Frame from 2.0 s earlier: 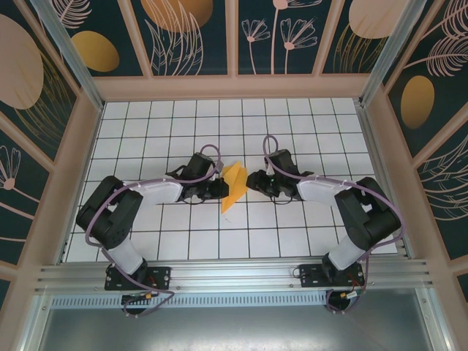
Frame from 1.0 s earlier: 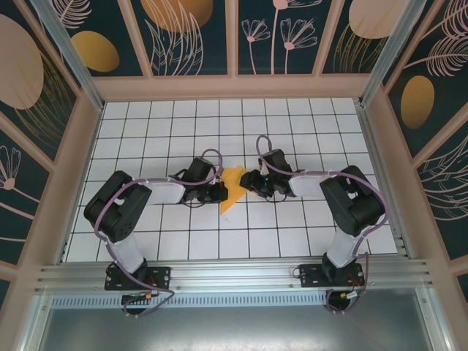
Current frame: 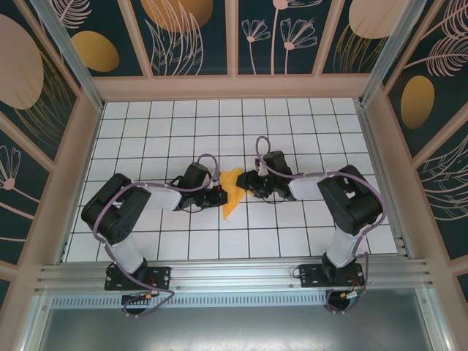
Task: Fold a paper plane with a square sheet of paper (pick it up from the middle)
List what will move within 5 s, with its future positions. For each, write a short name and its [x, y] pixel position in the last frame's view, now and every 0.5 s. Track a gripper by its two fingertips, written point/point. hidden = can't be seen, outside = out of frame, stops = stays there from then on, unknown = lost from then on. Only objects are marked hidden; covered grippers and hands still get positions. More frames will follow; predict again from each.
orange paper sheet: [232, 189] [234, 192] [235, 193] [235, 193] [235, 193] [235, 193] [235, 194] [233, 198] stops
robot's right gripper: [236, 184]/[244, 189] [236, 192]/[244, 197] [245, 195]/[249, 197] [250, 194]/[253, 195] [244, 191]/[246, 192] [245, 199]/[247, 199] [251, 197]/[257, 200] [243, 201]/[250, 206] [237, 200]/[244, 205] [231, 198]/[239, 203] [228, 195]/[232, 198]

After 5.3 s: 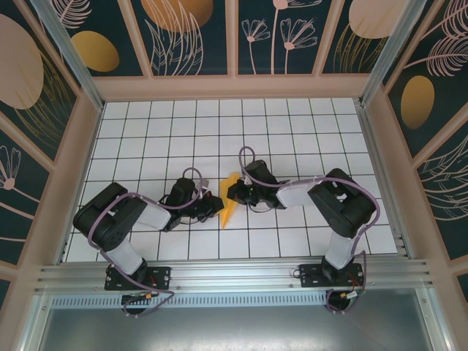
orange paper sheet: [229, 197] [237, 182] [246, 193] [234, 195] [224, 196] [223, 196] [224, 196] [226, 197] stops
robot's left gripper: [226, 207]/[226, 206] [207, 185]/[209, 184] [178, 183]/[181, 181] [174, 187]/[178, 186] [185, 193]/[190, 191] [192, 194]/[197, 193] [197, 197]/[202, 196] [203, 199]/[209, 197] [209, 201]/[217, 197] [213, 206]/[221, 201] [221, 202]/[226, 199]
robot's right gripper: [227, 195]/[229, 196] [243, 171]/[243, 171] [248, 186]/[250, 185] [215, 195]/[231, 193] [231, 184]/[246, 186] [227, 197]/[229, 197] [229, 199]/[230, 200] [234, 204]/[235, 204] stops

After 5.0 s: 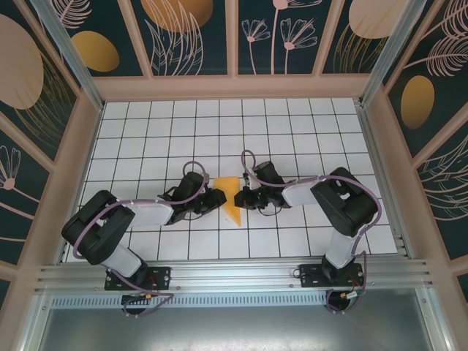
orange paper sheet: [228, 197] [230, 196] [231, 193] [231, 193] [230, 194] [231, 193] [235, 193] stops
robot's left gripper: [221, 202]/[226, 199] [225, 199]/[225, 198] [226, 196]/[226, 196] [226, 197]/[226, 197] [225, 198]/[225, 197] [219, 195]/[228, 190] [220, 195]/[229, 190] [220, 191]/[230, 186] [227, 193]/[234, 190] [234, 193]/[240, 190] [240, 194]/[246, 191]
robot's right gripper: [234, 203]/[235, 204] [238, 200]/[243, 201] [231, 212]/[241, 208] [229, 213]/[238, 208] [233, 210]/[234, 209] [239, 211]/[240, 211] [241, 213]/[241, 213] [244, 208]/[244, 208] stops

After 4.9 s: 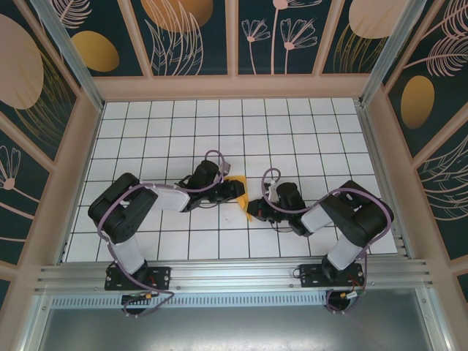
robot's right gripper: [245, 208]/[245, 208] [245, 207]/[249, 208] [249, 209]/[249, 209] [242, 206]/[248, 207] [246, 206]/[255, 207] [249, 200]/[260, 201] [250, 206]/[259, 207] [251, 208]/[255, 208] [249, 208]/[253, 209] stops

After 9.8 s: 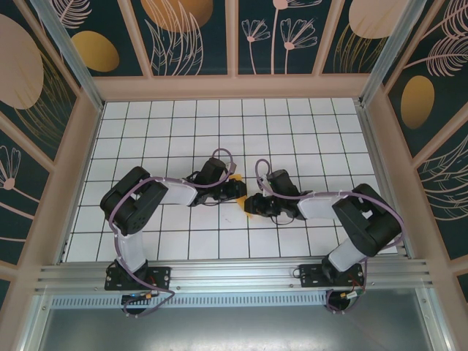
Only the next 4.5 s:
robot's right gripper: [245, 208]/[250, 209] [245, 202]/[247, 203] [243, 208]/[244, 208] [246, 211]/[247, 212] [250, 217]/[252, 217] [240, 205]/[242, 206] [242, 215]/[244, 216] [243, 220]/[245, 220] [247, 224]/[249, 225] [242, 209]/[243, 210]

